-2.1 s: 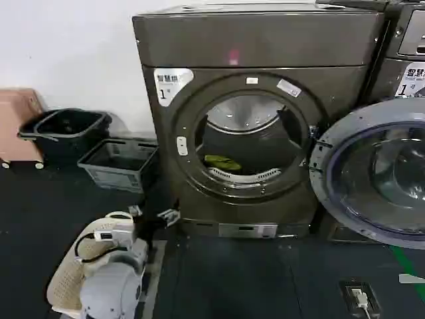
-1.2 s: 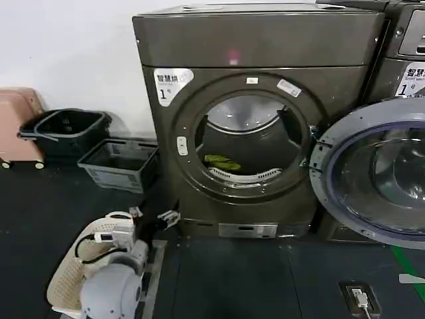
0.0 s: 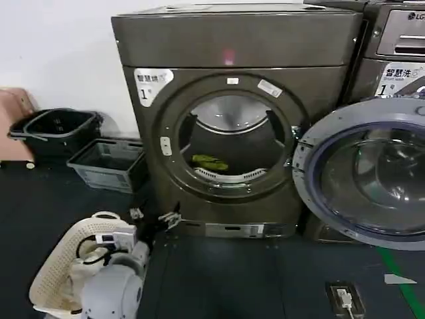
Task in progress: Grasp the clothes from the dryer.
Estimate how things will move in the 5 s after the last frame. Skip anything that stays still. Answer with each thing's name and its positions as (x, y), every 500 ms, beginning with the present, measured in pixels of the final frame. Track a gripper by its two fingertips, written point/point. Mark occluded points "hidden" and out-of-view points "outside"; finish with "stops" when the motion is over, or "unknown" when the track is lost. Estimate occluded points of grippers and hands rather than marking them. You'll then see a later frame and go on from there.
yellow-green cloth: (210, 163) (203, 163) (196, 163) (190, 163) (184, 163) (179, 163) (173, 164) (173, 164) (172, 167) (171, 173) (169, 179)

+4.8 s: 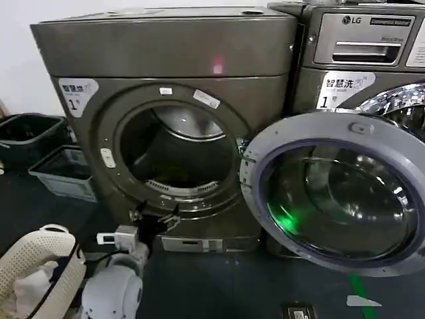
yellow-green cloth: (169, 176) (167, 183) (166, 190) (164, 196) (162, 203) hidden hidden hidden hidden hidden hidden
black two-finger gripper: (146, 201)/(178, 204) (146, 201)/(178, 205) (146, 201)/(178, 206) (146, 202)/(178, 206) (145, 202)/(177, 206) (145, 202)/(177, 207) (145, 203)/(177, 208) (144, 203)/(176, 208) (144, 204)/(175, 209) (143, 204)/(174, 210) (146, 198)/(169, 224)

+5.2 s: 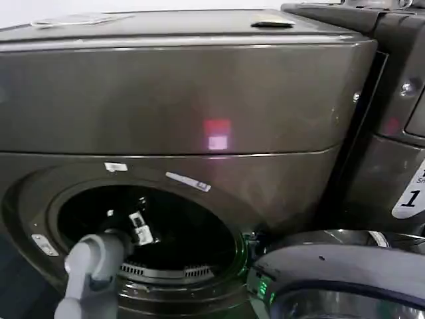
black two-finger gripper: (147, 195)/(167, 229) (146, 207)/(157, 241) (149, 209)/(156, 243) (154, 211)/(161, 243) (161, 212)/(167, 243) (161, 211)/(167, 241) (156, 207)/(170, 230) (150, 203)/(173, 220) (148, 198)/(176, 209) (150, 198)/(170, 203) (156, 199)/(162, 201)

